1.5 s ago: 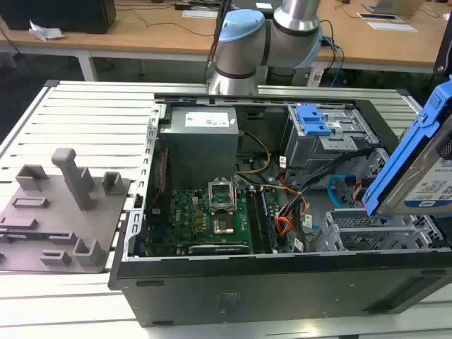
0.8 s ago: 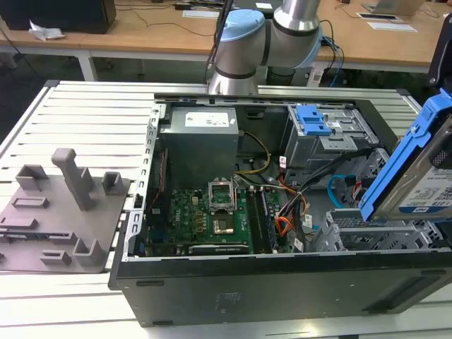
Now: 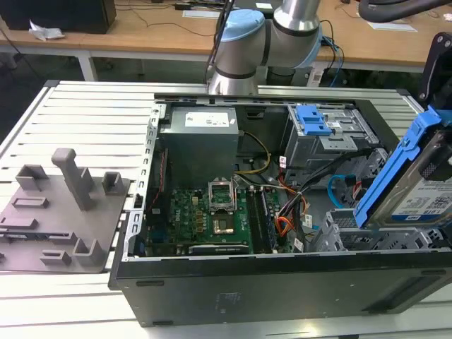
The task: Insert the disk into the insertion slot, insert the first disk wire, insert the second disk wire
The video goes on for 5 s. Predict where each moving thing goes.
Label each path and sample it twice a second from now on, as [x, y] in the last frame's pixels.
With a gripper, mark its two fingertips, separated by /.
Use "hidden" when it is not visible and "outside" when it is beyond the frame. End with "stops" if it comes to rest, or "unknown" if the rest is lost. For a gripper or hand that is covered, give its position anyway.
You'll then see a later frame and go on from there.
hard disk in blue caddy: [433, 173] [430, 177] [427, 180] [424, 184] [420, 183] [416, 181] [411, 178] [407, 176] [402, 177] [399, 180] [395, 184]
gripper: [420, 150]/[435, 170] [416, 156]/[431, 175] [413, 160]/[427, 180] [409, 165]/[423, 184] [403, 157]/[415, 176] [396, 151]/[408, 169] [394, 154]/[406, 171] [391, 159]/[402, 176] [387, 157]/[398, 174] [384, 159]/[395, 176] [380, 166]/[390, 183]

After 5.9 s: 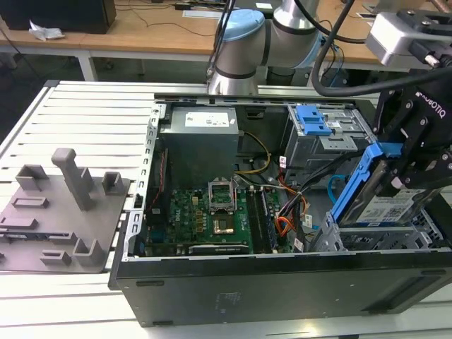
hard disk in blue caddy: [391, 191] [388, 195] [385, 198] [383, 202] [365, 233] [357, 245] stops
gripper: [375, 173]/[385, 190] [372, 177]/[381, 194] [369, 182]/[378, 199] [368, 184]/[377, 200] [367, 181]/[378, 203] [368, 184]/[377, 201] [372, 192]/[372, 192] [372, 192]/[372, 192] [381, 192]/[382, 192] [387, 193]/[387, 194] [385, 196]/[385, 196]

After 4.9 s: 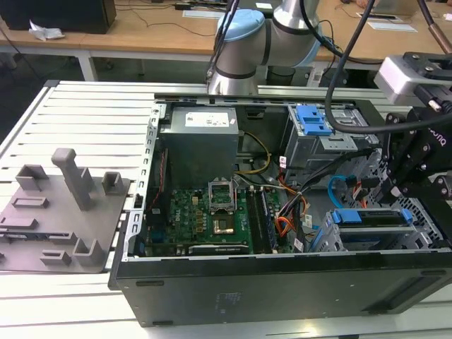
gripper: [385, 196]/[386, 196] [385, 197]/[385, 198] [384, 200]/[384, 200] [383, 201]/[383, 202] [383, 201]/[383, 202] [383, 201]/[383, 202] [383, 201]/[383, 202] [391, 201]/[392, 201] [397, 196]/[397, 196] [407, 183]/[408, 183] [408, 182]/[409, 182]

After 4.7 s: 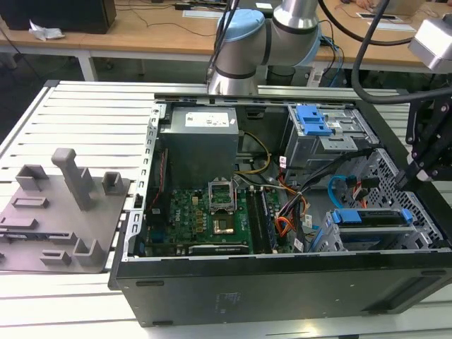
gripper: [408, 182]/[409, 182] [408, 182]/[409, 182] [408, 181]/[409, 182] [403, 172]/[415, 192] [399, 167]/[412, 186] [394, 159]/[406, 177] [389, 151]/[400, 169] [386, 146]/[397, 164] [385, 148]/[396, 165] [380, 154]/[390, 171] [375, 161]/[384, 178]

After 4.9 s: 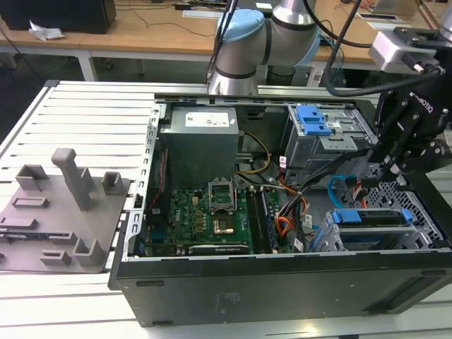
gripper: [376, 160]/[386, 177] [370, 167]/[380, 183] [367, 173]/[376, 189] [366, 173]/[375, 190] [368, 179]/[372, 185] [369, 180]/[371, 185] [368, 178]/[372, 186] [369, 177]/[374, 186] [370, 180]/[373, 183] stops

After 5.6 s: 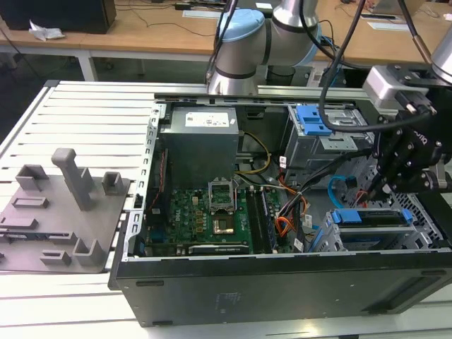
red and orange disk wire with black connector: [367, 196] [370, 201] [373, 205] [376, 209] [377, 210] [379, 210] [381, 211] [382, 211] [380, 209] [378, 207] [376, 206]
gripper: [376, 189]/[378, 194] [380, 196]/[382, 201] [383, 202]/[386, 207] [387, 209]/[389, 214] [388, 211]/[391, 215] [393, 210]/[396, 215] [396, 210]/[399, 215] [395, 212]/[398, 217] [394, 213]/[397, 218] [390, 205]/[393, 210] [387, 201]/[390, 206]

